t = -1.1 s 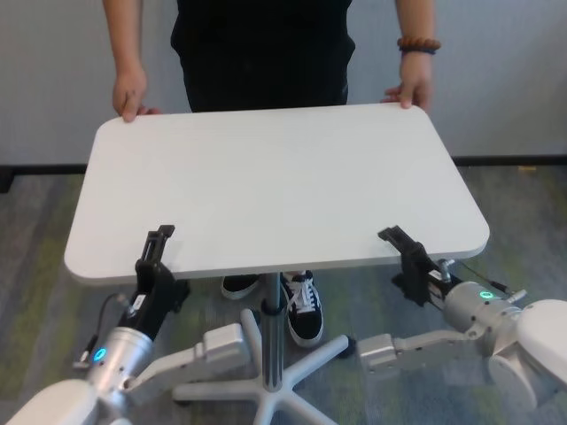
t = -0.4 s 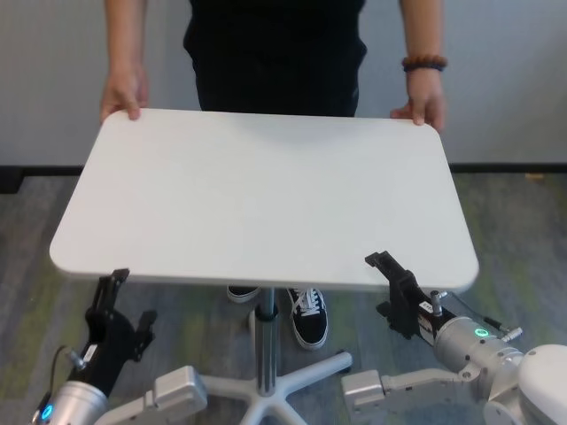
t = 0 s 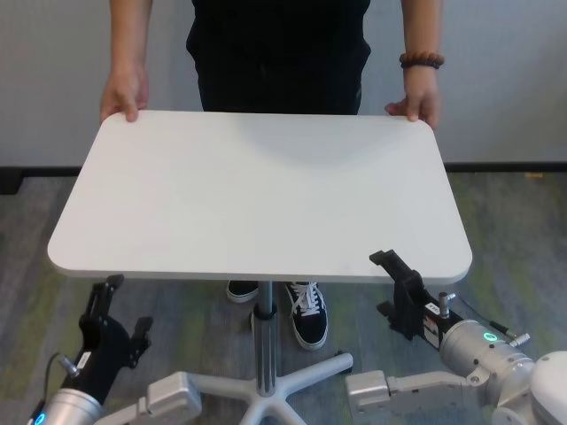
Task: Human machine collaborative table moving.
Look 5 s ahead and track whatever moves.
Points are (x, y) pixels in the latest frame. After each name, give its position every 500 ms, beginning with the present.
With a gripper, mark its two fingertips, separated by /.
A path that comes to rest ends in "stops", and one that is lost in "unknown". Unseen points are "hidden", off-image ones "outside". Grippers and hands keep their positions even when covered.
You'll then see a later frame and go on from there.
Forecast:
robot's left gripper: (116, 259)/(146, 299) (102, 268)/(138, 308) (74, 279)/(121, 316) (61, 285)/(116, 320) (65, 282)/(123, 317) (62, 268)/(126, 302) (78, 257)/(142, 286) (120, 248)/(179, 278) (142, 217)/(198, 248) (137, 202)/(192, 233) (134, 202)/(189, 234)
robot's right gripper: (377, 307)/(371, 261) (368, 308)/(369, 260) (354, 309)/(366, 259) (342, 302)/(368, 252) (334, 290)/(373, 242) (334, 272)/(381, 226) (332, 264)/(386, 221) (327, 246)/(382, 204) (319, 221)/(372, 179) (311, 225)/(361, 180) (311, 229)/(359, 184)

